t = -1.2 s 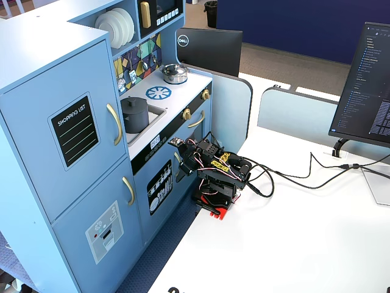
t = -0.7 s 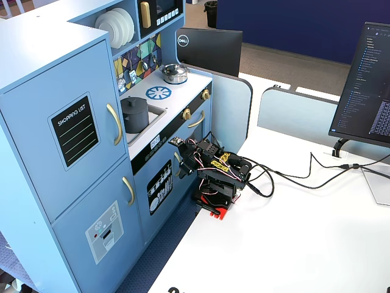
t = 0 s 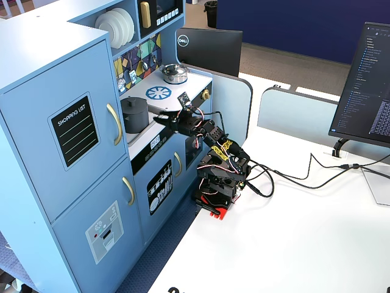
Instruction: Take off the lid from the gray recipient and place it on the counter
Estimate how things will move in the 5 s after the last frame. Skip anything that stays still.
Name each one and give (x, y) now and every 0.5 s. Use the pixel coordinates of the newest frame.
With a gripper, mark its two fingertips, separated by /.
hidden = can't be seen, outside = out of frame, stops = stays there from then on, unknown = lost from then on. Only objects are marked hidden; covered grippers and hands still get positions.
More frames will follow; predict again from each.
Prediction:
gray pot lid: (133, 106) (133, 106) (133, 106) (133, 106) (133, 106) (133, 106) (133, 106) (133, 102) (134, 95) (155, 84) (167, 86)
black robot gripper: (153, 118)/(160, 113) (143, 111)/(152, 104) (134, 106)/(144, 99) (129, 106)/(138, 99) (127, 106)/(135, 98) (126, 104)/(132, 99) (125, 104)/(130, 99) (126, 100)/(131, 96) (129, 92)/(134, 89) (151, 81)/(155, 79) (163, 82)/(167, 81)

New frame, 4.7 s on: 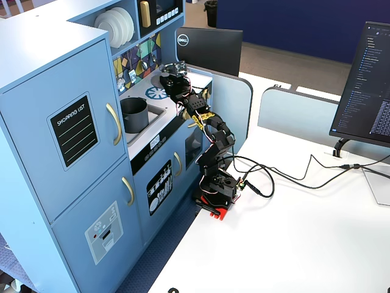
gray pot lid: (163, 81) (169, 90) (169, 94) (169, 97) (169, 101) stops
black robot gripper: (160, 77)/(164, 76) (165, 86)/(169, 85) (161, 92)/(169, 89) (157, 97)/(168, 92) (153, 103)/(167, 96) (155, 101)/(170, 95) (158, 94)/(176, 88) (164, 123)/(175, 118) (170, 160)/(172, 157) (178, 182)/(178, 179) (182, 179)/(181, 177)

